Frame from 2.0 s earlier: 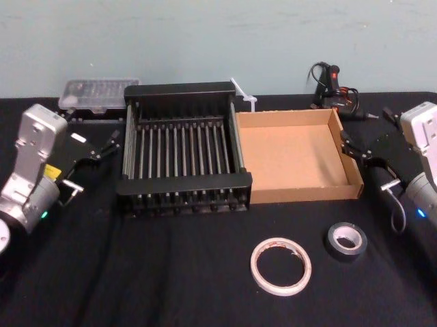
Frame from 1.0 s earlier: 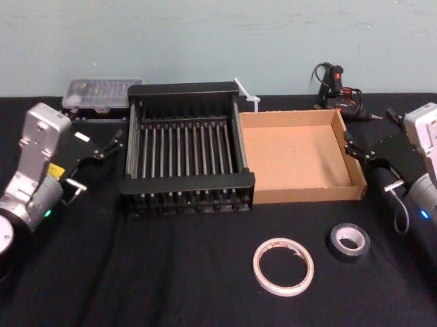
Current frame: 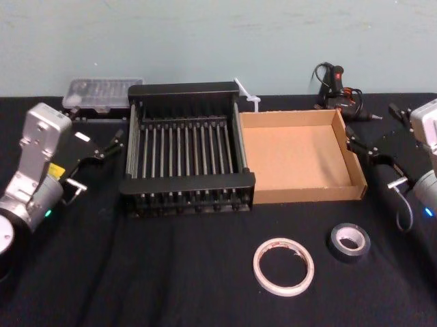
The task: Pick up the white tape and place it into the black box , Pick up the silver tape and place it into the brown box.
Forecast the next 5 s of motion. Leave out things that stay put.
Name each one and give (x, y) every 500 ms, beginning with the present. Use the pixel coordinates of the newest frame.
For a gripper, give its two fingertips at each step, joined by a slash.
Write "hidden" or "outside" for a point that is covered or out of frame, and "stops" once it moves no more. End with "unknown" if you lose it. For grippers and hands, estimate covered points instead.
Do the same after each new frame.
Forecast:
robot's right gripper: (348, 127)/(389, 107) (359, 127)/(401, 106) (379, 146)/(422, 125) (375, 189)/(415, 168) (368, 222)/(405, 201) (358, 224)/(393, 205) (352, 229)/(386, 211) (350, 232)/(384, 214) stops

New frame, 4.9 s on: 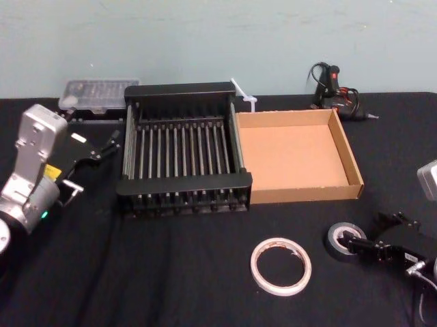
silver tape roll: (347, 242) (347, 242) (351, 240) (354, 239) (355, 235) (357, 209) (353, 183) (341, 167) (332, 159) (328, 163) (324, 168)
robot's right gripper: (348, 234)/(381, 217) (352, 231)/(376, 218) (361, 227)/(370, 223) (363, 227)/(369, 224) (361, 224)/(367, 221) (364, 198)/(370, 195) (363, 169)/(369, 166) (350, 151)/(356, 148) (336, 144)/(342, 141) (334, 143)/(340, 140) (327, 145)/(345, 137)

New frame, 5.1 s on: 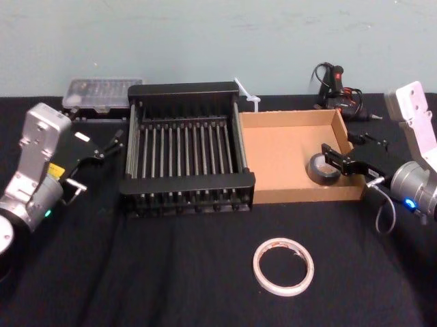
robot's right gripper: (325, 146)/(347, 136) (319, 149)/(354, 134) (320, 151)/(354, 136) (322, 178)/(355, 159) (305, 219)/(334, 195) (291, 242)/(318, 214) (287, 252)/(313, 223) (286, 256)/(310, 227) stops

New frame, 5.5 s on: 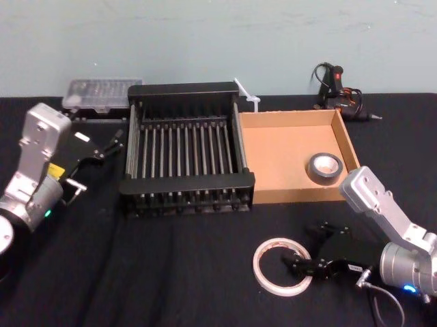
white tape roll: (282, 267) (285, 266) (290, 268) (290, 268) (293, 248) (296, 214) (300, 181) (289, 164) (268, 152) (248, 145) (235, 142)
robot's right gripper: (286, 257)/(308, 231) (292, 250)/(303, 237) (298, 245)/(301, 242) (298, 245)/(301, 242) (298, 239)/(301, 235) (305, 202)/(308, 199) (318, 163)/(321, 161) (306, 146)/(310, 144) (285, 133)/(289, 131) (262, 126)/(265, 123) (240, 122)/(243, 120)

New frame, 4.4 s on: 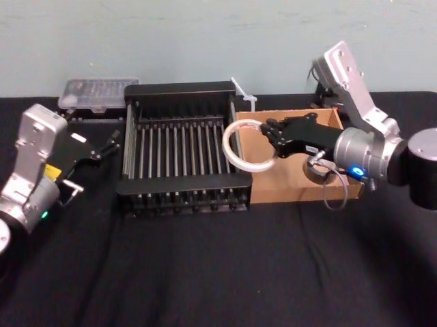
white tape roll: (251, 146) (237, 143) (224, 140) (213, 140) (212, 152) (211, 165) (210, 174) stops
robot's right gripper: (267, 127)/(270, 124) (243, 123)/(247, 120) (232, 120)/(236, 117) (228, 119)/(231, 116) (227, 119)/(231, 115) (219, 124)/(236, 110) (214, 129)/(242, 106) (235, 113)/(266, 90) (282, 117)/(319, 93) (308, 143)/(346, 122) (309, 143)/(348, 122)

